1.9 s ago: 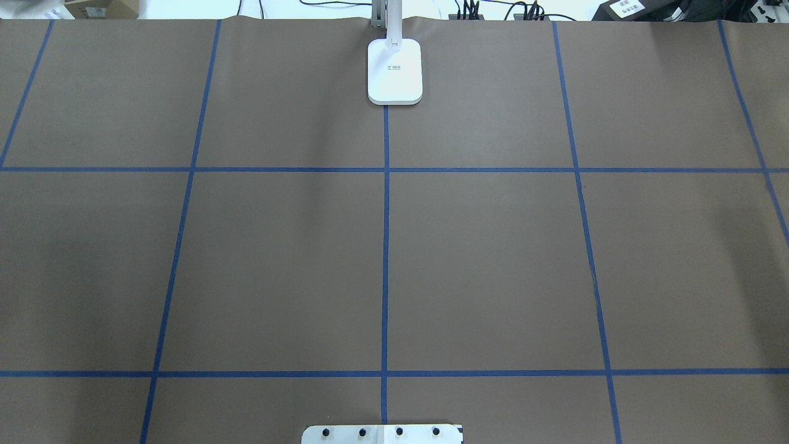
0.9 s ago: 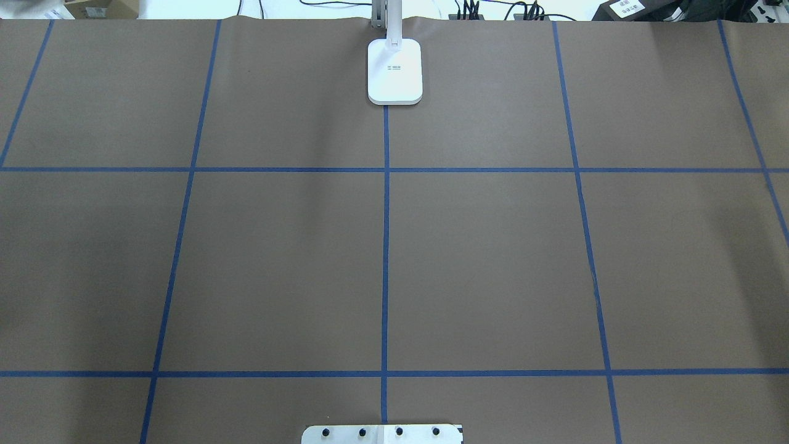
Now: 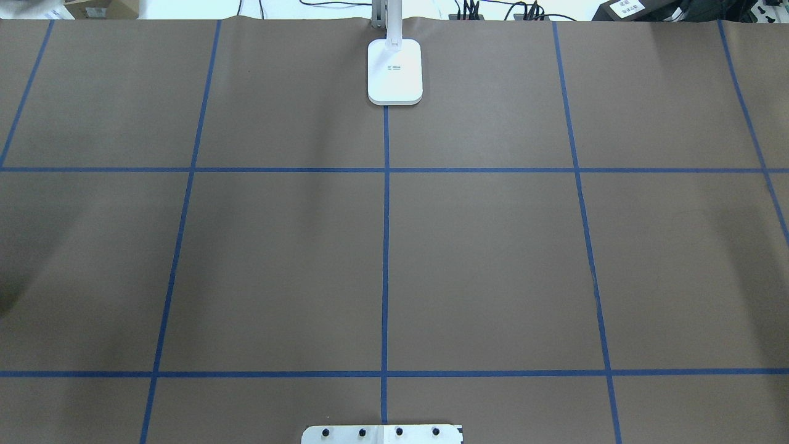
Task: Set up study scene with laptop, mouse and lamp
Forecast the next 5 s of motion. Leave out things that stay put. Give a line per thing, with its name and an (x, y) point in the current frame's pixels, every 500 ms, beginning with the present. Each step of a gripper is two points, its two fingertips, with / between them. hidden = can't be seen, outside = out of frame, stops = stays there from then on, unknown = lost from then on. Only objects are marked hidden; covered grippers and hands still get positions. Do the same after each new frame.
open grey laptop: hidden (16, 202) (78, 138) (162, 137) (243, 151) (271, 156) (284, 162) (292, 159) stops
robot's left gripper: outside outside outside (106, 51)/(107, 49) (220, 70)/(221, 68) (268, 77)/(268, 75) (278, 81)/(278, 79) (286, 80)/(286, 78) (286, 86)/(287, 67) (247, 70)/(255, 25) (109, 69)/(136, 16)

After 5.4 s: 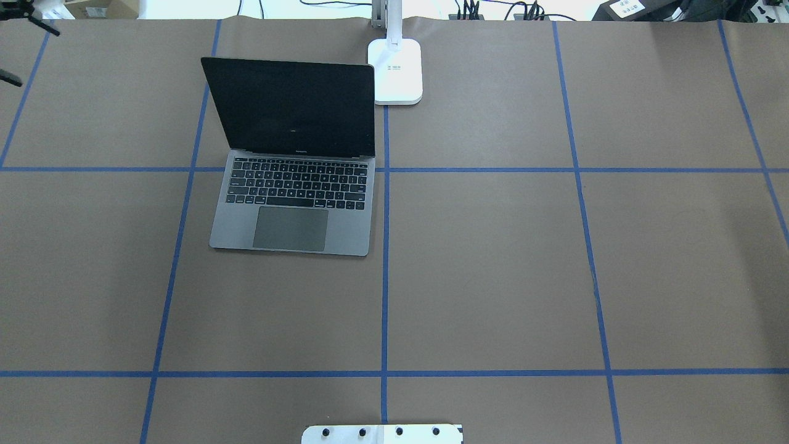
robot's left gripper: outside/(26, 48) outside outside outside outside outside stops

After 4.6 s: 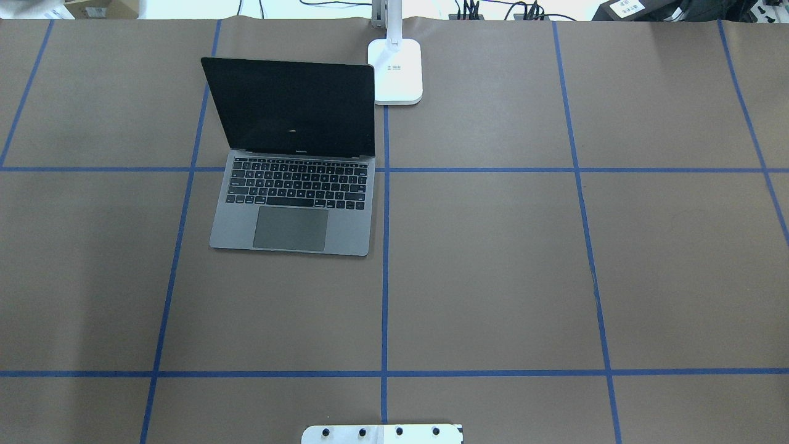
black mouse pad: hidden hidden hidden hidden hidden hidden hidden hidden hidden (664, 225) (562, 191)
robot's right gripper: outside outside outside outside outside outside outside outside (766, 238)/(766, 238) (683, 188)/(683, 189) (591, 164)/(591, 164)

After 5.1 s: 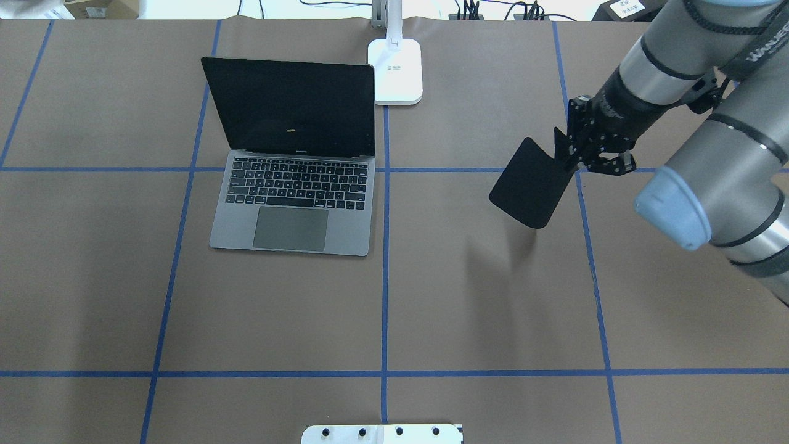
black mouse pad: (534, 181) (471, 229) (453, 219) (439, 203) (427, 193) (426, 191) (438, 196) stops
robot's right gripper: (568, 169)/(568, 170) (499, 212)/(499, 212) (472, 193)/(472, 193) (444, 164)/(444, 164) (430, 153)/(430, 153) (426, 150)/(427, 152) (418, 130)/(428, 160) (451, 130)/(479, 167) (535, 135)/(580, 158) (668, 144)/(723, 148) outside

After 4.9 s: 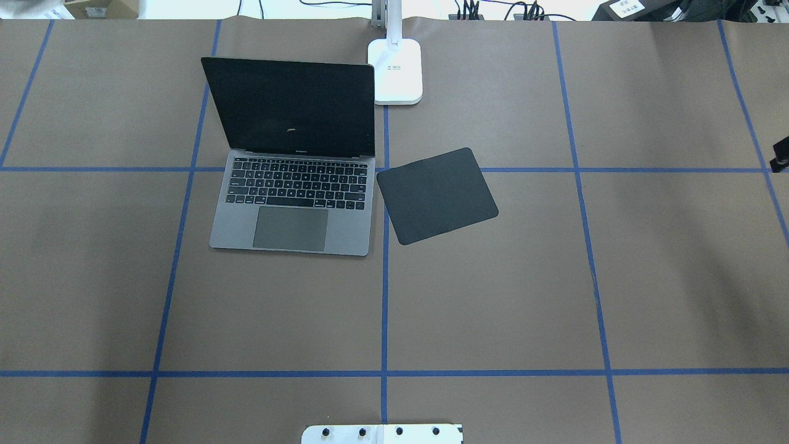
robot's left gripper: outside outside outside outside outside outside outside outside outside outside (79, 404)/(114, 404)
robot's right gripper: (772, 166)/outside outside outside outside outside outside outside outside outside outside outside

